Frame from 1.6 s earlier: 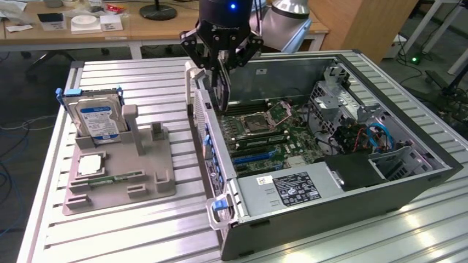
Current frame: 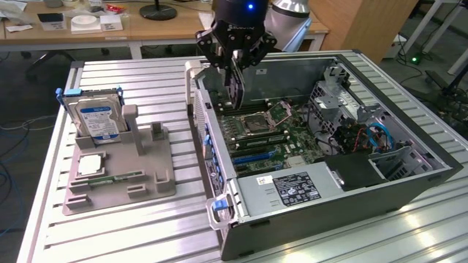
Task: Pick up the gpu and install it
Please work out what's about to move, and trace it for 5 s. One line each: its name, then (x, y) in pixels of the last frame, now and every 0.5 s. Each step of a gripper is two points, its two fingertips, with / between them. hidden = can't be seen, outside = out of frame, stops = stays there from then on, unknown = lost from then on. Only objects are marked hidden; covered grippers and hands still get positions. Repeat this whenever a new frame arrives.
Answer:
graphics card: (237, 74) (241, 73) (245, 73) (249, 73) (253, 73) (257, 72) (261, 72) (265, 72) (269, 71) (273, 71) (277, 71)
gripper: (235, 83)/(226, 84) (239, 83)/(230, 83) (243, 82)/(234, 83) (247, 82)/(238, 83) (250, 82)/(242, 82) (254, 81)/(246, 82) (258, 81)/(249, 82) (262, 81)/(253, 81) (266, 80)/(257, 81) (270, 80)/(261, 81) (273, 80)/(265, 80)

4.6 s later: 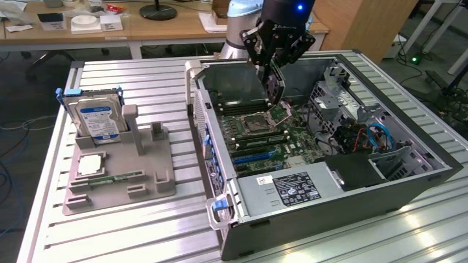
graphics card: (273, 71) (277, 71) (281, 70) (285, 70) (289, 70) (294, 69) stops
gripper: (270, 80)/(262, 80) (274, 80)/(266, 80) (278, 79)/(270, 80) (282, 79)/(274, 79) (286, 79)/(278, 79) (291, 78)/(284, 79) stops

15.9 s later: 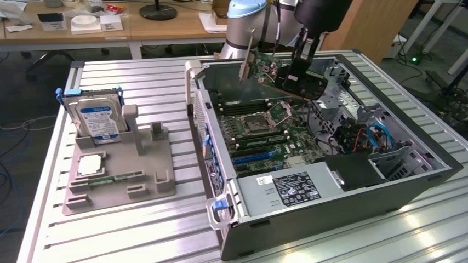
gripper: (289, 84)/(288, 88) (289, 84)/(288, 89) (289, 84)/(289, 89) (289, 85)/(289, 90) (289, 85)/(289, 90) (289, 85)/(290, 91) (289, 86)/(291, 91) (292, 86)/(294, 92) stops

